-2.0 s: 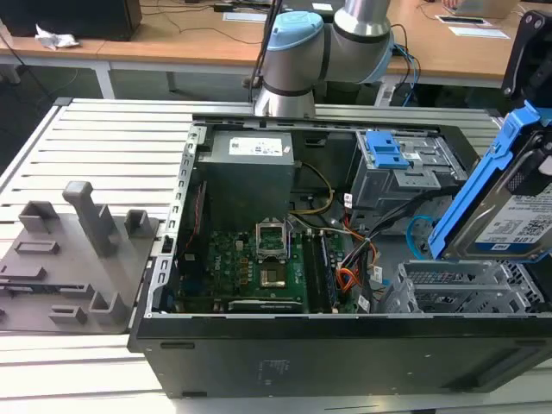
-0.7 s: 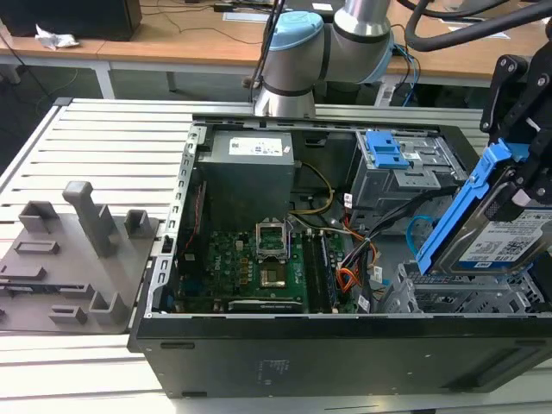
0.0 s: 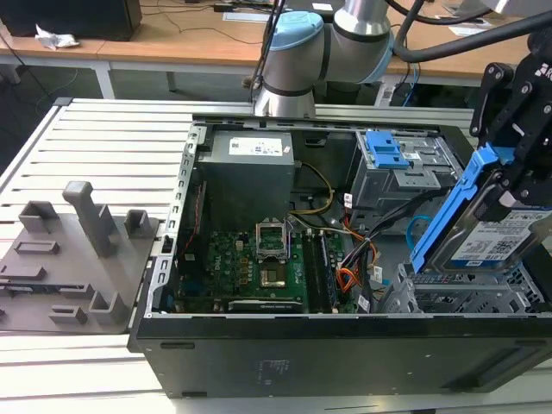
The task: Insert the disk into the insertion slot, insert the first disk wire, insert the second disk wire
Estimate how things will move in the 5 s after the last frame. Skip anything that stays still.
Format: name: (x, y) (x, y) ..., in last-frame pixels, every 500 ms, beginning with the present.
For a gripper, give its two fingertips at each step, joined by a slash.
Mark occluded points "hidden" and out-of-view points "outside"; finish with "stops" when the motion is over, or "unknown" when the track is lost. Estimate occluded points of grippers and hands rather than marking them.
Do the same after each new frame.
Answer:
hard disk in blue caddy: (492, 216) (489, 222) (485, 228) (483, 231) (481, 235) (478, 239) (476, 242) (458, 271) (447, 289) stops
gripper: (472, 191)/(486, 212) (469, 198)/(483, 219) (464, 205)/(477, 226) (461, 209)/(474, 231) (459, 213)/(471, 235) (456, 218)/(468, 239) (453, 221)/(465, 242) (453, 221)/(465, 243) (453, 221)/(465, 243) (458, 232)/(459, 232) (459, 232)/(459, 233)

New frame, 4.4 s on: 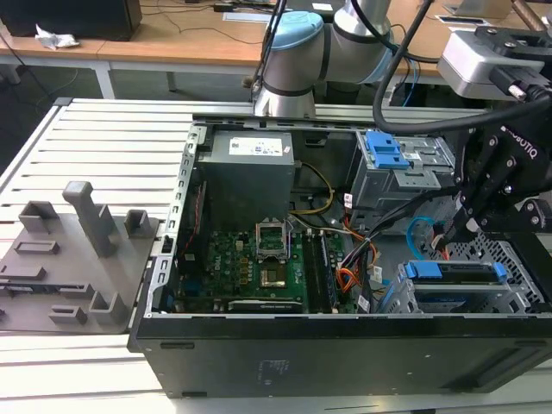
gripper: (458, 232)/(459, 233) (458, 232)/(459, 233) (468, 233)/(468, 233) (462, 241)/(462, 241) (460, 251)/(460, 251) (460, 255)/(461, 255) (461, 255)/(461, 255) (461, 255)/(461, 255) (461, 255)/(461, 255) (457, 247)/(465, 263) (467, 247)/(475, 263)

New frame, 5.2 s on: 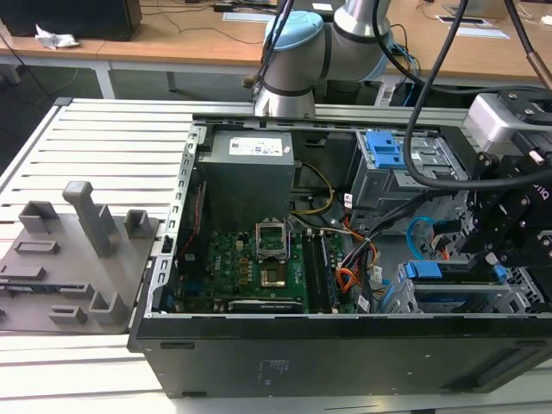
gripper: (471, 247)/(479, 262) (475, 246)/(484, 261) (479, 241)/(488, 256) (480, 240)/(489, 255) (476, 235)/(485, 250) (469, 222)/(477, 236) (459, 207)/(467, 220) (453, 209)/(461, 222) (447, 210)/(454, 222) (447, 214)/(454, 227) (448, 217)/(453, 225)

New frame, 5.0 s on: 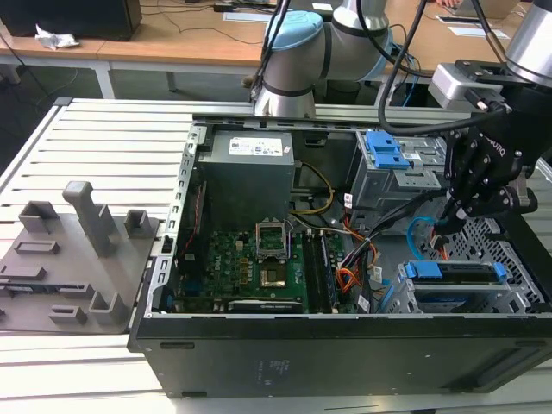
multicoloured power cable with black connector: (440, 243) (440, 243) (442, 243) (444, 244) (446, 245) (448, 247) (451, 249) (455, 252) stops
gripper: (448, 217)/(453, 225) (449, 219)/(451, 223) (454, 219)/(457, 222) (458, 225)/(460, 229) (462, 233)/(465, 237) (464, 237)/(467, 241) (468, 244)/(471, 248) (473, 249)/(476, 253) (474, 251)/(476, 255) stops

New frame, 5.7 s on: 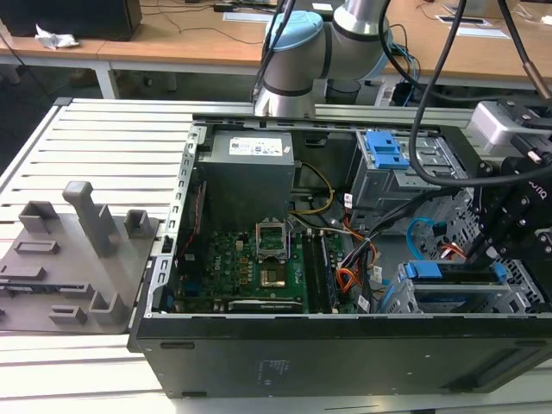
gripper: (477, 253)/(479, 257) (475, 251)/(477, 255) (475, 252)/(477, 256) (475, 252)/(478, 256) (476, 253)/(479, 258) (476, 256)/(479, 260) (476, 256)/(479, 261) (474, 251)/(482, 265) (479, 244)/(487, 259) (490, 231)/(499, 246) (494, 225)/(504, 240)

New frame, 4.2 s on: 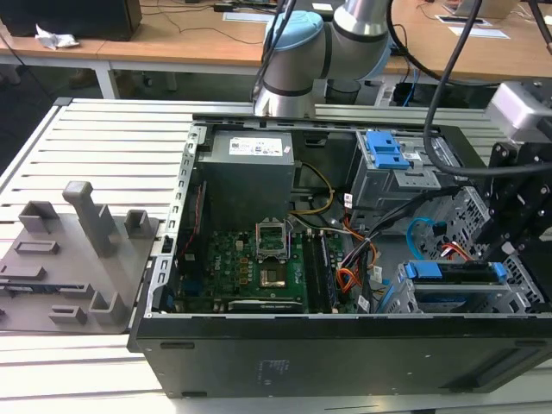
gripper: (483, 240)/(492, 254) (492, 229)/(501, 243) (495, 225)/(504, 240) (495, 225)/(504, 239) (499, 232)/(500, 232) (496, 232)/(496, 232) (491, 233)/(491, 233) (487, 235)/(487, 235) (484, 238)/(485, 238) (483, 239)/(483, 240) (479, 241)/(480, 242)

